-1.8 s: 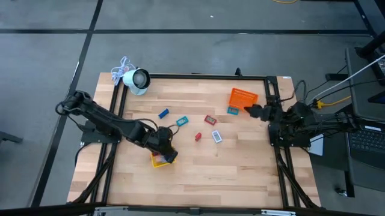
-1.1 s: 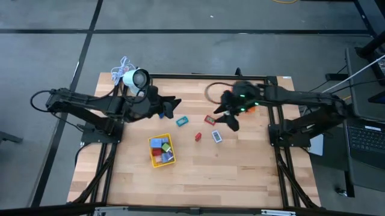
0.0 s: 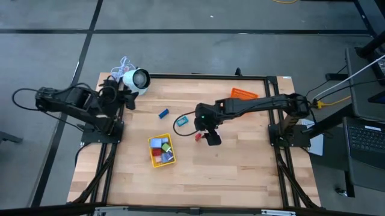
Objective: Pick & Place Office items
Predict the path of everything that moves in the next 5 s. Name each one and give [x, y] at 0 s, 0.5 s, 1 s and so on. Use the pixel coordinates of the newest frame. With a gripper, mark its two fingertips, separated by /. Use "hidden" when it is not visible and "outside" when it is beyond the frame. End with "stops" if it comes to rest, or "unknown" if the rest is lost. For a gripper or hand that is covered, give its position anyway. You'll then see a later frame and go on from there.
small red stamp block: [198, 137] [198, 137] [198, 137] [198, 137] [198, 137] [197, 134] [191, 131] [192, 87] [232, 75] [240, 89] [242, 101]
robot's left gripper: [133, 91]/[139, 93] [133, 93]/[140, 95] [137, 99]/[143, 100] [138, 99]/[144, 101] [138, 99]/[144, 101] [138, 99]/[144, 101] [138, 99]/[144, 101] [138, 99]/[144, 101] [138, 99]/[144, 102] [141, 98]/[147, 101] [141, 99]/[147, 101]
robot's right gripper: [203, 138]/[200, 129] [200, 141]/[197, 132] [200, 141]/[197, 133] [198, 142]/[196, 134] [199, 142]/[197, 135] [199, 136]/[199, 134] [191, 133]/[191, 131] [192, 90]/[193, 89] [234, 74]/[236, 73] [240, 98]/[241, 98] [240, 97]/[243, 96]

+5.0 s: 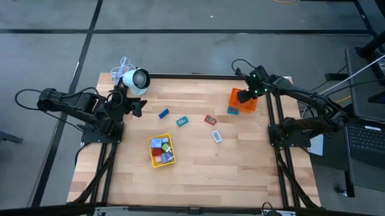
red stamp with grey label: [210, 120] [210, 120] [210, 120] [210, 120] hidden hidden hidden [202, 127] [202, 127] [202, 127] hidden
robot's left gripper: [141, 99]/[147, 101] [141, 99]/[147, 101] [141, 99]/[147, 101] [142, 102]/[148, 104] [143, 104]/[149, 107] [143, 105]/[149, 108] [143, 105]/[149, 109] [141, 100]/[146, 104] [141, 99]/[146, 104] [139, 96]/[145, 100] [138, 93]/[144, 97]
robot's right gripper: [240, 97]/[243, 96] [233, 86]/[239, 84] [223, 105]/[228, 100] [212, 118]/[217, 113] [210, 120]/[214, 116] [209, 124]/[213, 120] [203, 123]/[207, 119] [206, 127]/[209, 121] [197, 122]/[199, 116] [203, 132]/[203, 125] [203, 133]/[204, 126]

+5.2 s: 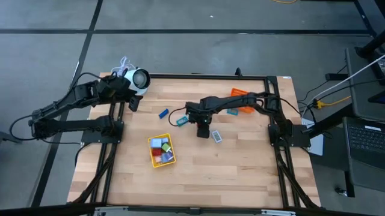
red stamp with grey label: hidden [192, 109] hidden hidden [238, 99] [238, 100] hidden [238, 100] stops
robot's left gripper: [138, 92]/[143, 97] [143, 88]/[148, 93] [144, 89]/[148, 94] [144, 90]/[149, 95] [144, 90]/[148, 95] [142, 93]/[147, 97] [143, 93]/[148, 98] [144, 96]/[149, 101] [143, 97]/[148, 102] [141, 99]/[146, 104] [139, 101]/[144, 105]
robot's right gripper: [202, 129]/[202, 126] [191, 112]/[192, 110] [221, 87]/[222, 86] [237, 100]/[238, 99] [238, 98]/[239, 98] [235, 100]/[243, 96] [226, 104]/[232, 102] [213, 134]/[220, 131] [211, 140]/[217, 137] stops

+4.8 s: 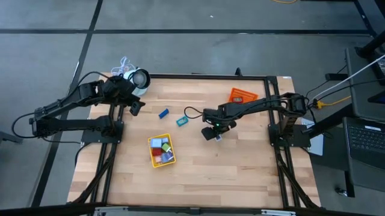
white stamp block: [217, 136] [218, 135] [217, 134] [216, 133] [215, 134] [211, 135] [208, 136] [208, 136] [208, 134] [215, 121] [233, 102]
robot's right gripper: [212, 137]/[218, 134] [214, 139]/[220, 136] [216, 131]/[222, 129] [217, 127]/[223, 124] [213, 131]/[220, 129] [207, 137]/[214, 136] [204, 130]/[211, 129] [203, 139]/[210, 137] [208, 138]/[210, 137] [207, 120]/[209, 119] [235, 99]/[236, 99]

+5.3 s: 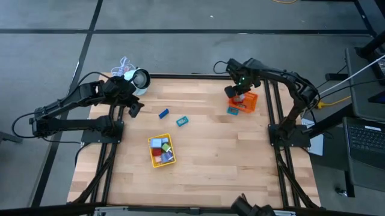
dark blue stamp block: [164, 113] [164, 113] [164, 113] [164, 113] [163, 113] hidden hidden hidden [201, 86] [224, 84] [236, 90]
robot's left gripper: [140, 100]/[144, 105] [139, 99]/[144, 104] [144, 93]/[149, 98] [158, 102]/[163, 108] [161, 106]/[166, 112] [161, 110]/[166, 116] [160, 114]/[163, 119] [170, 106]/[172, 110] [199, 86]/[201, 88] [226, 83]/[227, 86] [237, 93]/[238, 95]
robot's right gripper: [239, 95]/[240, 94] [240, 101]/[246, 98] [222, 81]/[227, 78] [212, 74]/[217, 71] [213, 74]/[217, 71] [213, 74]/[217, 71] [213, 74]/[217, 71] [209, 59]/[213, 56] [236, 40]/[242, 38] [238, 43]/[243, 41] [238, 43]/[243, 41]

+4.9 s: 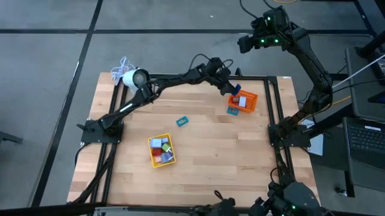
dark blue stamp block: [236, 89] [236, 95] [235, 103] stops
robot's left gripper: [237, 91]/[238, 93] [237, 95]/[238, 97] [239, 94]/[240, 98] [234, 75]/[235, 80] [177, 40]/[182, 48] [143, 33]/[152, 42] [134, 36]/[143, 45] [131, 35]/[140, 44] [133, 38]/[142, 46] [138, 35]/[146, 43] [163, 62]/[169, 67]
robot's right gripper: [238, 43]/[243, 41] [238, 43]/[243, 41] [238, 42]/[243, 41] [232, 48]/[236, 45] [219, 61]/[221, 56] [199, 90]/[198, 83] [189, 112]/[188, 106] [187, 117]/[185, 111] [185, 122]/[183, 116] [183, 105]/[181, 98] [204, 64]/[206, 57]

